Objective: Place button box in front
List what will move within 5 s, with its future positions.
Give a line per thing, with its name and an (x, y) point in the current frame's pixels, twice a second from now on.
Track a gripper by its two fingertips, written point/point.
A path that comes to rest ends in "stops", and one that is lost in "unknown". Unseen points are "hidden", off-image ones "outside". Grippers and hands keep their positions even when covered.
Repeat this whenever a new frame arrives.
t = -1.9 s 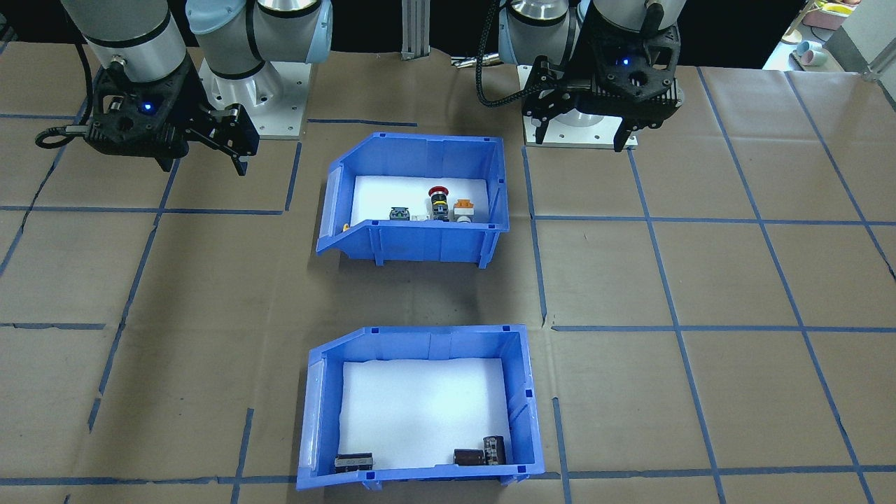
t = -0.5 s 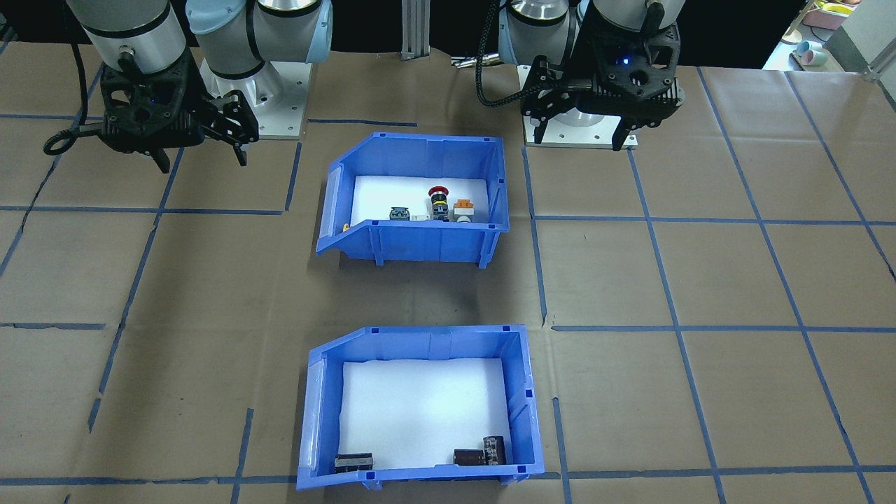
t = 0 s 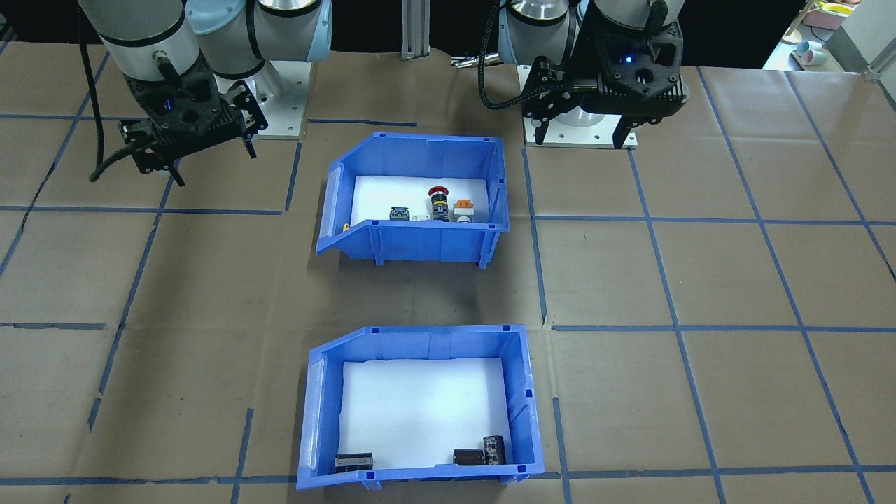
blue bin with black capacitors: (421, 406) (421, 406) (421, 406) (421, 406) (421, 406) (421, 406) (421, 406) (383, 407) (302, 409) (222, 411) (153, 376)
left gripper: (182, 185)/(253, 157) (198, 232)/(246, 189) (262, 282)/(292, 239) (352, 333)/(366, 299) (426, 373)/(429, 348) (438, 370)/(439, 350) (449, 366)/(450, 353) (417, 365)/(417, 355) (335, 366)/(337, 356) (254, 368)/(257, 357) (166, 332)/(170, 322)
right gripper: (539, 143)/(617, 148) (545, 133)/(616, 125) (539, 123)/(604, 109) (527, 115)/(586, 97) (512, 110)/(563, 89) (487, 119)/(520, 99) (461, 128)/(478, 109) (445, 138)/(451, 121) (439, 147)/(443, 135) (433, 157)/(435, 148) (431, 159)/(433, 150)

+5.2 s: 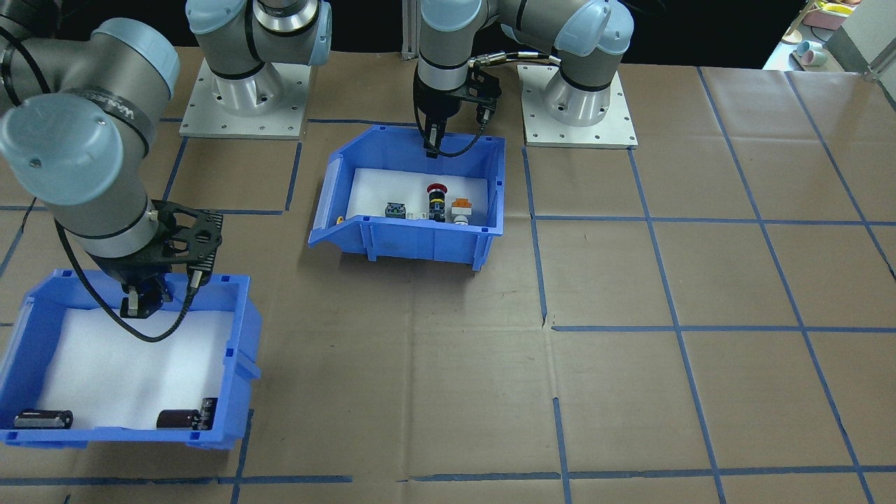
blue bin with push buttons: (413, 196) (399, 256) (386, 316) (388, 355) (405, 376) (406, 377) (406, 377) (407, 377) (408, 377) (413, 377) (428, 380)
blue bin with black capacitors: (132, 360) (124, 337) (117, 314) (113, 304) (113, 304) (145, 283) (179, 262) (198, 252) (217, 243) (240, 234) (274, 223)
left gripper: (136, 316)/(140, 307) (123, 290)/(127, 281) (111, 264)/(115, 255) (105, 252)/(109, 244) (105, 252)/(109, 244) (144, 232)/(147, 224) (185, 211)/(188, 203) (208, 204)/(211, 195) (230, 196)/(233, 187) (256, 188)/(259, 179) (289, 179)/(290, 171)
right gripper: (431, 158)/(433, 150) (418, 213)/(419, 204) (405, 268)/(406, 258) (408, 306)/(410, 297) (426, 331)/(427, 321) (433, 328)/(435, 311) (440, 321)/(443, 297) (483, 274)/(508, 248) (526, 227)/(573, 199) (555, 189)/(620, 163) (552, 173)/(623, 158)

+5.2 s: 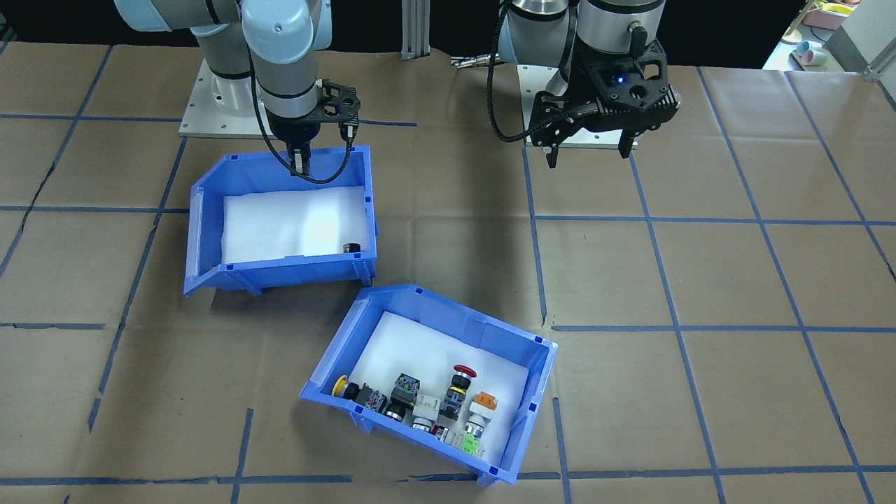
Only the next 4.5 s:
blue bin with black capacitors: (286, 220) (305, 213) (325, 209) (343, 210) (362, 211) stops
left gripper: (300, 176)/(301, 168) (322, 169)/(323, 160) (343, 166)/(345, 157) (363, 172)/(364, 163) (382, 177)/(384, 169) (380, 181)/(382, 167) (322, 187)/(341, 165) (228, 195)/(277, 164) (191, 183)/(254, 160) (183, 161)/(254, 155)
right gripper: (552, 168)/(624, 157) (552, 169)/(627, 162) (553, 169)/(629, 165) (554, 169)/(629, 165) (554, 168)/(630, 164) (555, 168)/(630, 164) (551, 165)/(625, 162) (543, 160)/(617, 158) (538, 149)/(611, 148) (534, 135)/(606, 135)

